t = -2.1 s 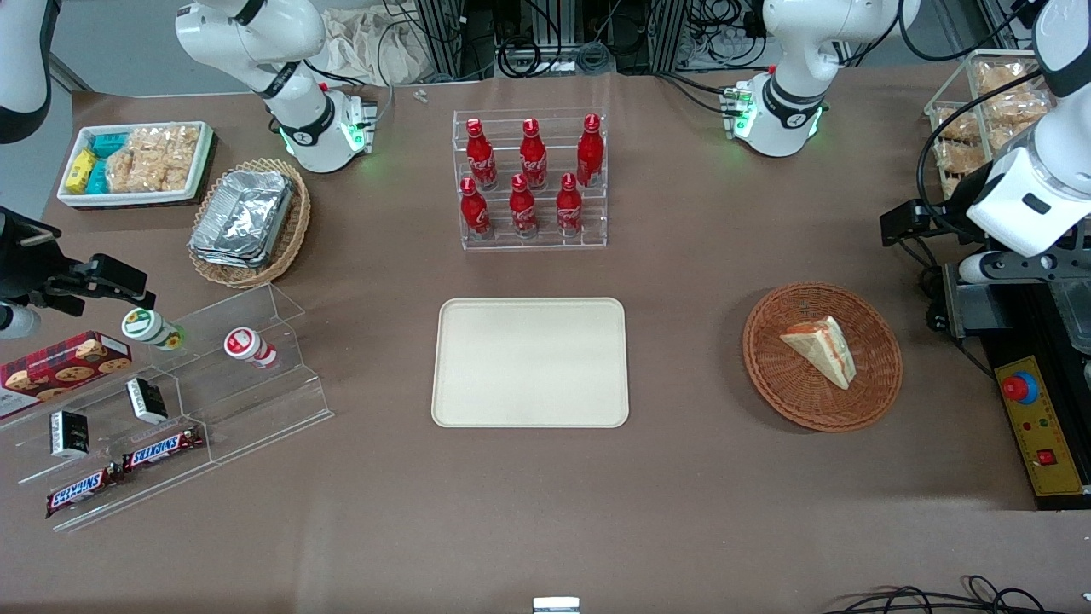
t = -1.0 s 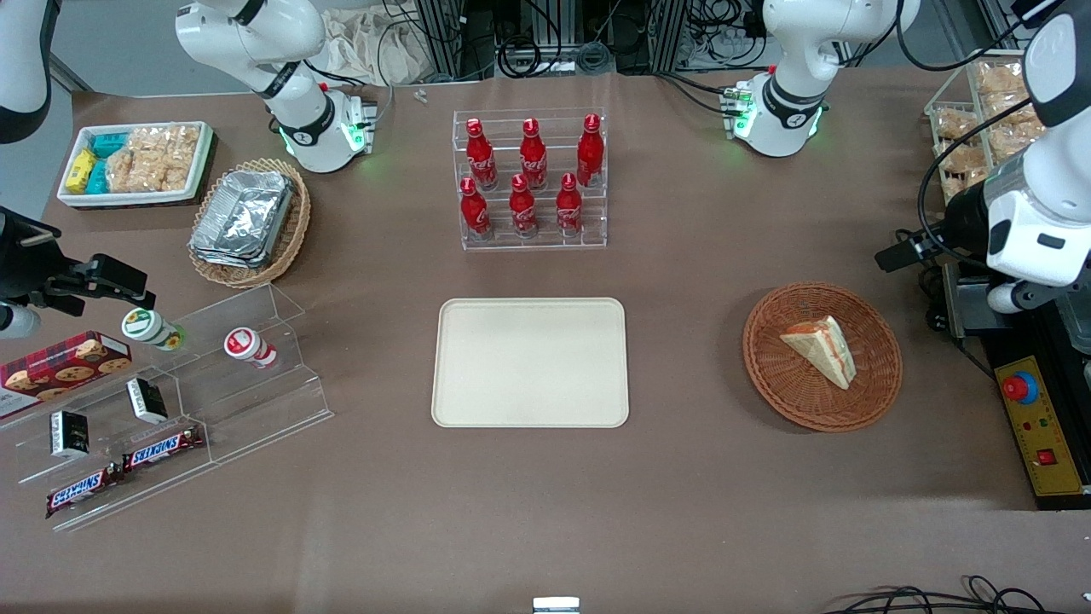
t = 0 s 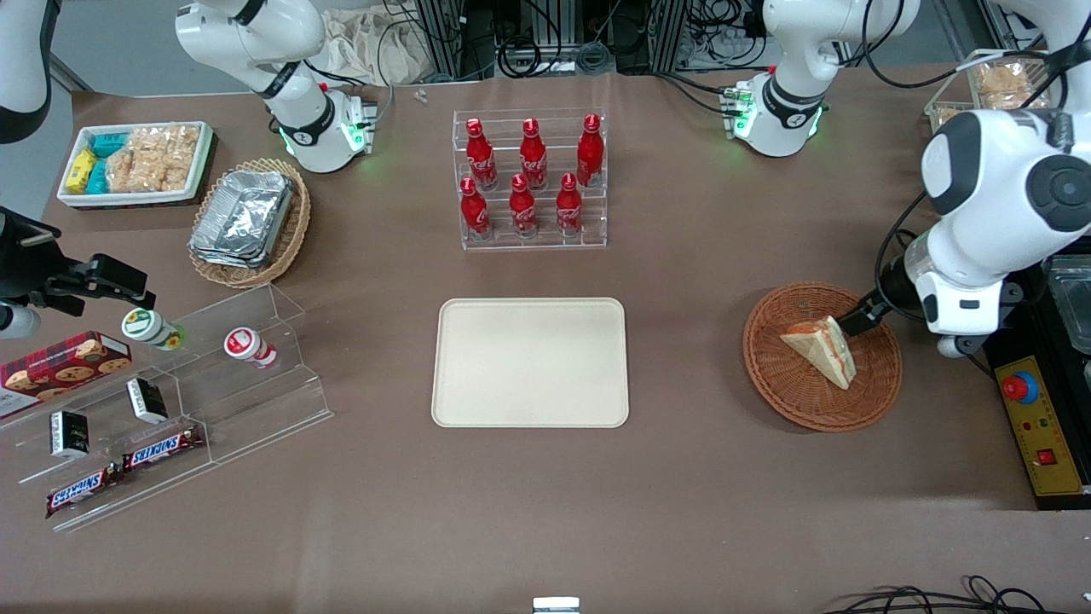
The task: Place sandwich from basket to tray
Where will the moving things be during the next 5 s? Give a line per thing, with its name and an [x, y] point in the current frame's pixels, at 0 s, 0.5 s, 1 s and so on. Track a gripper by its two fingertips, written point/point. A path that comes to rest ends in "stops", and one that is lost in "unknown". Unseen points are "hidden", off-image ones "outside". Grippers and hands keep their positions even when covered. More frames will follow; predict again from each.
triangular sandwich: [822, 348] [822, 348] [822, 348] [822, 348] [822, 348] [822, 348] [823, 348] [835, 345] [866, 309] [853, 297] [787, 307]
gripper: [849, 330]/[884, 294] [828, 344]/[858, 309] [821, 352]/[850, 317] [818, 356]/[845, 321] [813, 360]/[840, 325] [817, 358]/[838, 329] [825, 349]/[831, 341] [839, 346]/[844, 340] [871, 302]/[878, 298] [856, 284]/[865, 282] [802, 296]/[811, 296]

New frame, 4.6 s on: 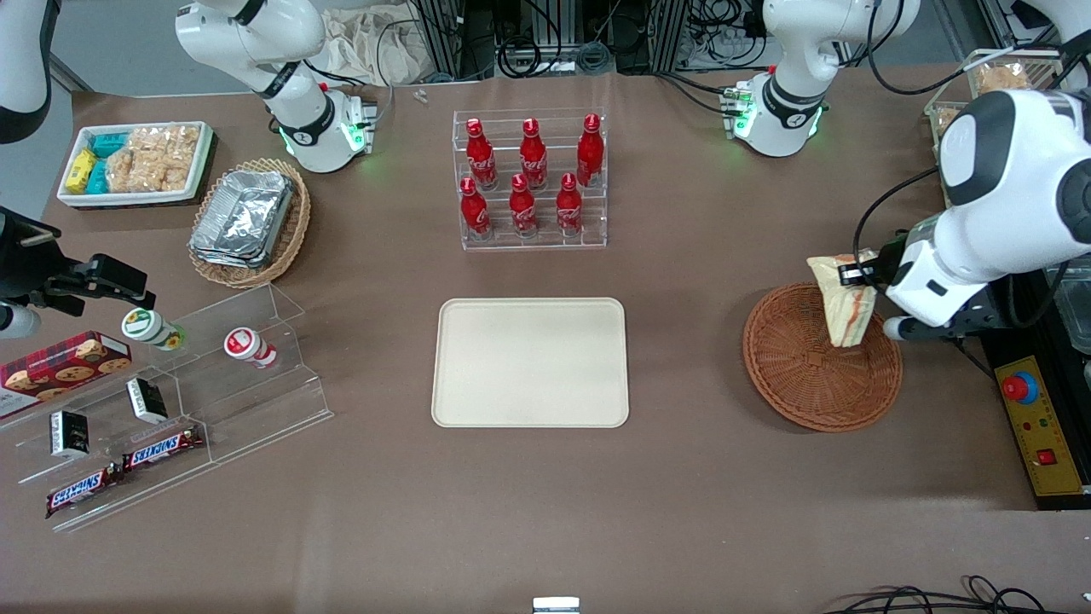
triangular sandwich: [844, 297] [764, 310] [684, 324] [617, 346] [603, 358] stops
gripper: [843, 286]/[853, 284] [774, 298]/[783, 298] [684, 302]/[693, 302] [615, 327]/[624, 326] [601, 345]/[609, 345] [593, 352]/[629, 353] [594, 354]/[642, 352] [653, 338]/[709, 334] [748, 322]/[811, 316] [828, 272]/[897, 271] [891, 221]/[964, 220]

